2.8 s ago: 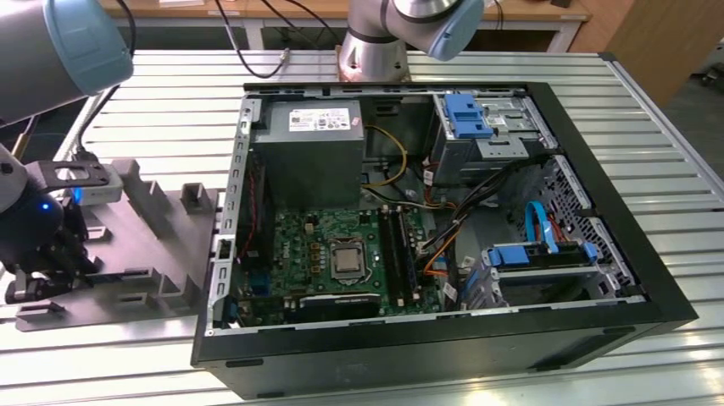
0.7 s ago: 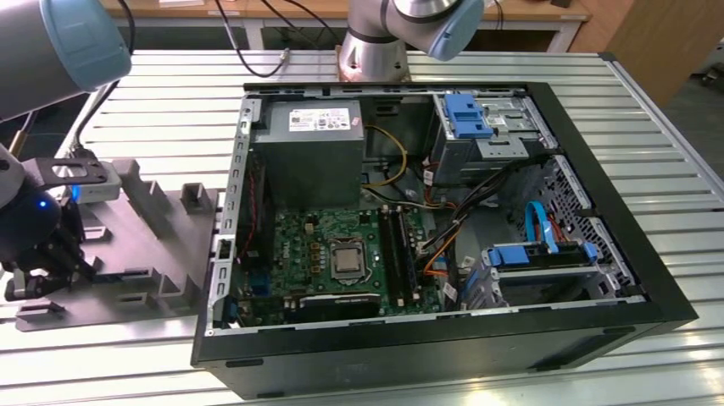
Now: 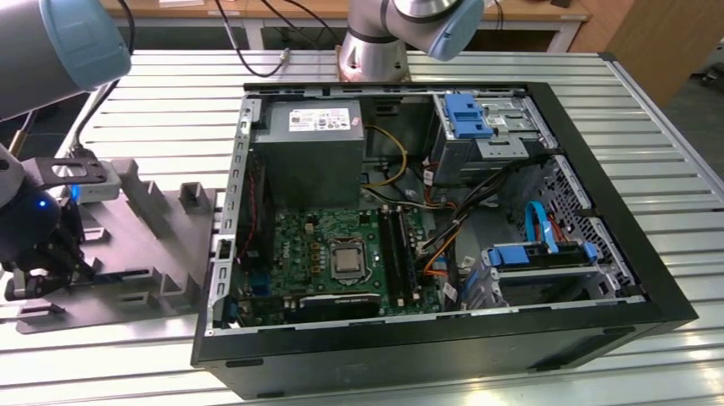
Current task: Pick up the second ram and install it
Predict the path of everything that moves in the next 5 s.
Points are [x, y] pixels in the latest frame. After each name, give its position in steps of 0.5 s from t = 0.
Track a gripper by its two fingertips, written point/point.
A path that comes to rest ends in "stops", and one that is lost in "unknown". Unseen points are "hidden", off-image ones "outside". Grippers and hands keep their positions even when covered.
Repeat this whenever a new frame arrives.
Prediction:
blue RAM stick: [93, 280] [93, 280] [93, 279] [92, 279] [92, 279] [92, 279] [91, 278] [87, 275] [81, 270] [74, 263] [65, 255]
gripper: [94, 285]/[94, 286] [94, 285]/[94, 286] [94, 285]/[94, 286] [94, 284]/[94, 285] [92, 283]/[92, 284] [92, 283]/[92, 284] [92, 283]/[92, 284] [90, 281]/[89, 282] [82, 275]/[82, 276] [75, 269]/[74, 270] [66, 262]/[65, 263]

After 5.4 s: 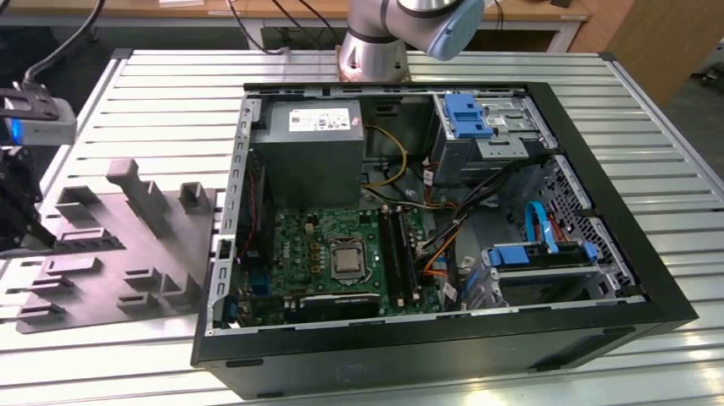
blue RAM stick: [58, 248] [47, 238] [36, 226] [24, 214] [13, 203] [6, 195] [0, 187] [0, 187] [1, 187] [2, 187] [25, 187]
gripper: [57, 256]/[56, 257] [44, 246]/[44, 247] [31, 235]/[30, 237] [17, 225]/[17, 226] [4, 214]/[3, 215] outside outside outside outside outside [10, 196]/[10, 198]

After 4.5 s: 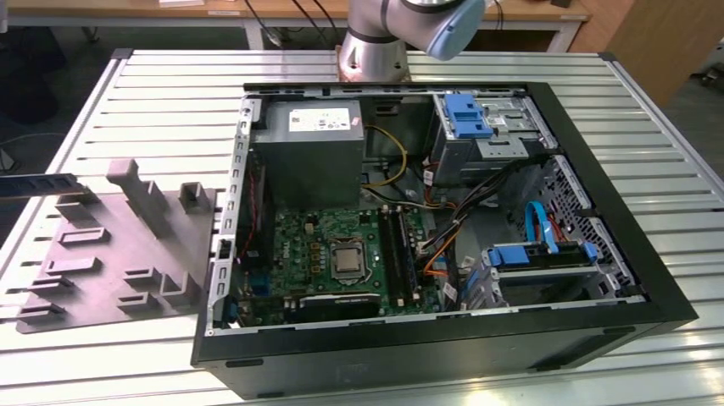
blue RAM stick: [2, 187] [25, 187] [47, 186] [47, 183] [47, 181] [47, 178] [64, 178] [80, 177] [96, 176] [117, 176] [140, 175]
gripper: outside [10, 196]/[10, 198] [42, 195]/[41, 196] [51, 195]/[51, 196] [46, 189]/[45, 191] [44, 187]/[43, 189] [51, 187]/[50, 188] [70, 186]/[70, 188] [92, 185]/[91, 187] [114, 184]/[114, 186] [136, 184]/[135, 185]

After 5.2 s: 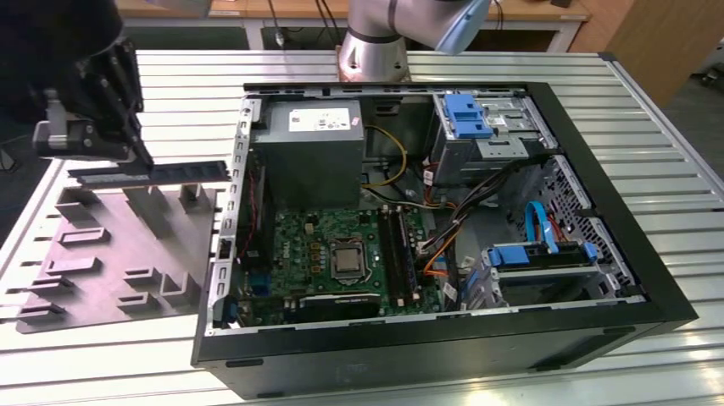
blue RAM stick: [149, 175] [170, 175] [193, 174] [215, 174] [238, 172] [259, 172] [279, 172] [299, 173] [311, 175] [323, 178] [335, 182]
gripper: [144, 183]/[144, 184] [166, 182]/[166, 183] [187, 182]/[187, 183] [209, 181]/[209, 182] [231, 180]/[231, 181] [253, 179]/[252, 180] [273, 179]/[273, 180] [292, 179]/[292, 180] [306, 181]/[306, 182] [319, 184]/[319, 185] [331, 186]/[331, 187]

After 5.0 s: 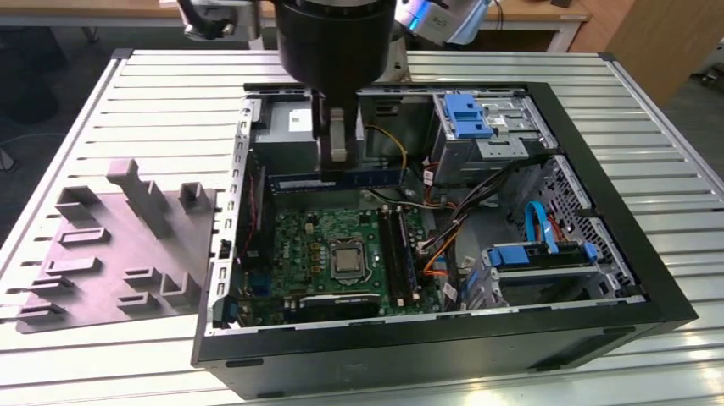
blue RAM stick: [335, 182] [347, 184] [354, 187] [355, 189] stops
gripper: [331, 186]/[331, 187] [344, 189]/[344, 190] [351, 193]/[351, 194] stops

